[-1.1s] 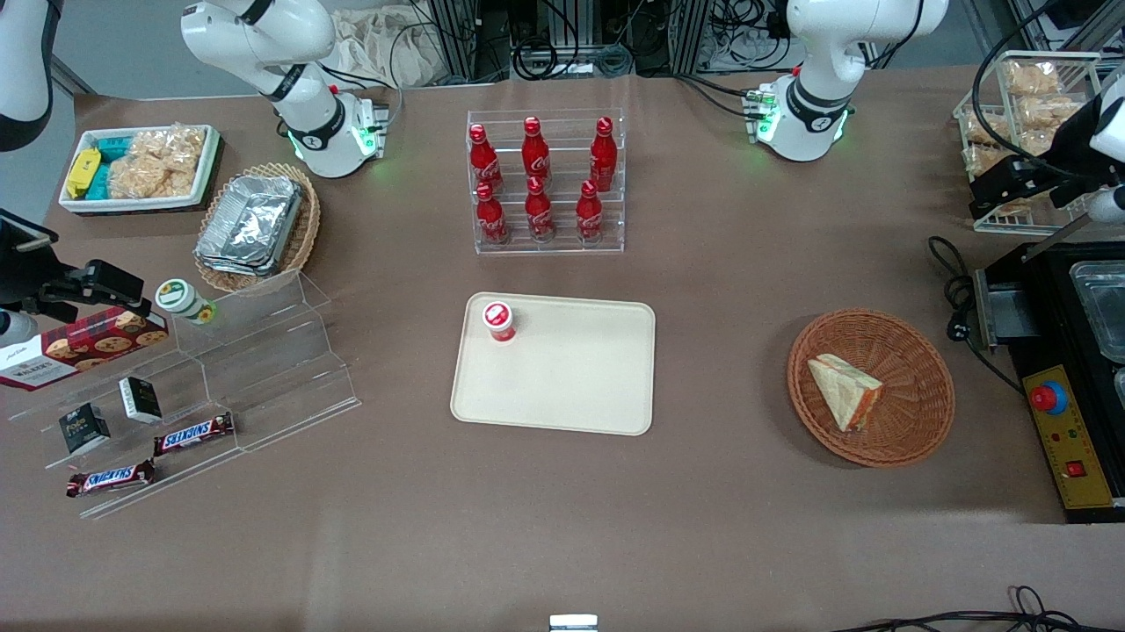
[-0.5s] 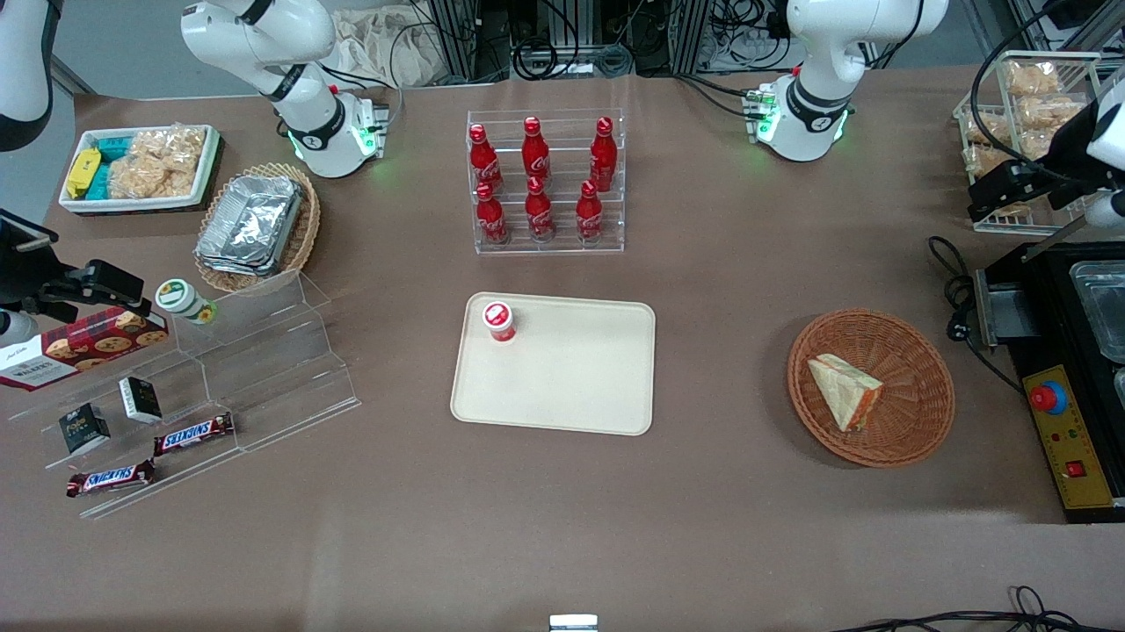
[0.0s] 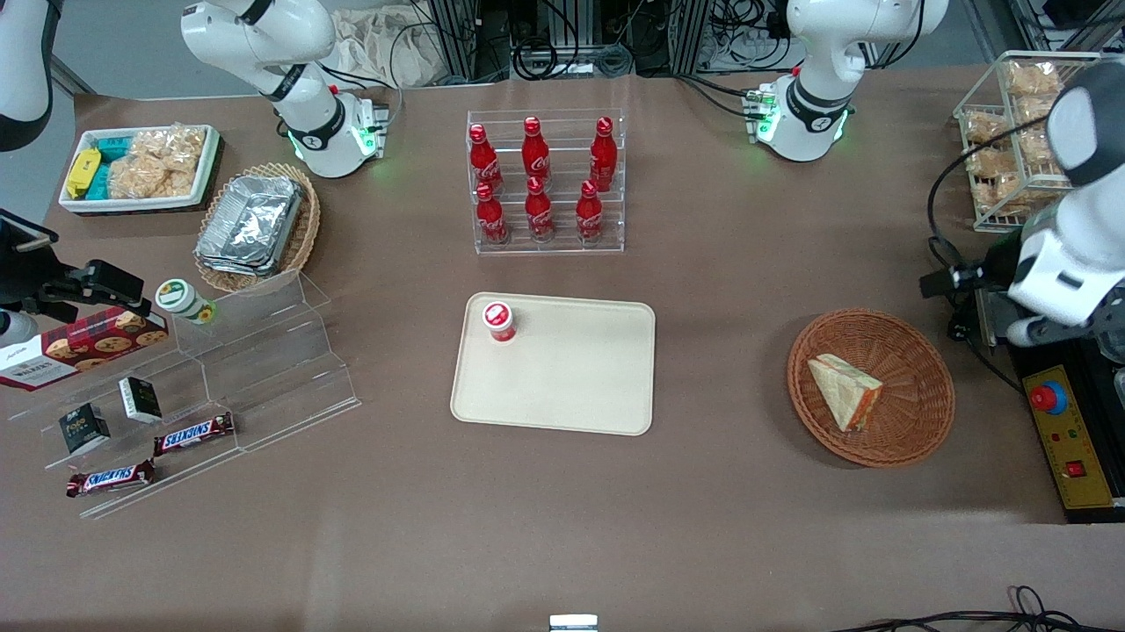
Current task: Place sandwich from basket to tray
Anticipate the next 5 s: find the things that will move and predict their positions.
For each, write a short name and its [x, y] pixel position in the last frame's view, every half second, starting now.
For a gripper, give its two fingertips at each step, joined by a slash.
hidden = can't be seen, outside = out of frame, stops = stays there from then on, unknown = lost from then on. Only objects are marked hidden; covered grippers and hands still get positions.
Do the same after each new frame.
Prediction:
wrapped triangular sandwich: [844, 390] [844, 390] [838, 390] [837, 390] [840, 390] [840, 390] [846, 388] [872, 365] [896, 304] [828, 247] [749, 233]
gripper: [927, 304]/[987, 290] [885, 369]/[935, 354] [858, 404]/[902, 389] [855, 408]/[898, 393] [864, 407]/[908, 391] [846, 417]/[888, 402] [845, 417]/[866, 409] [886, 394]/[895, 392] [915, 325]/[926, 323] [829, 257]/[841, 255] [718, 287]/[728, 284]

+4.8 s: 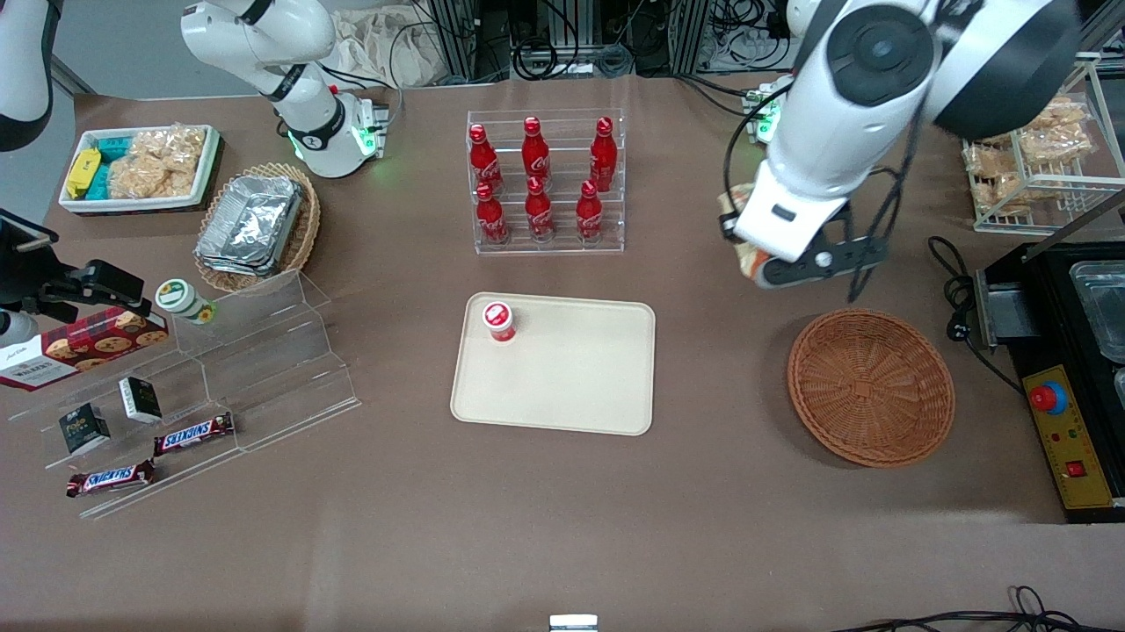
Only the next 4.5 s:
wrapped triangular sandwich: [749, 233] hidden hidden hidden [624, 358] stops
gripper: [758, 253]/[769, 251] [669, 324]/[678, 322] [633, 361]/[641, 358] [621, 373]/[636, 369] [611, 392]/[654, 370] [720, 384]/[767, 345] [836, 360]/[890, 324] [919, 342]/[982, 318] [974, 292]/[1042, 278] [963, 283]/[1027, 271]

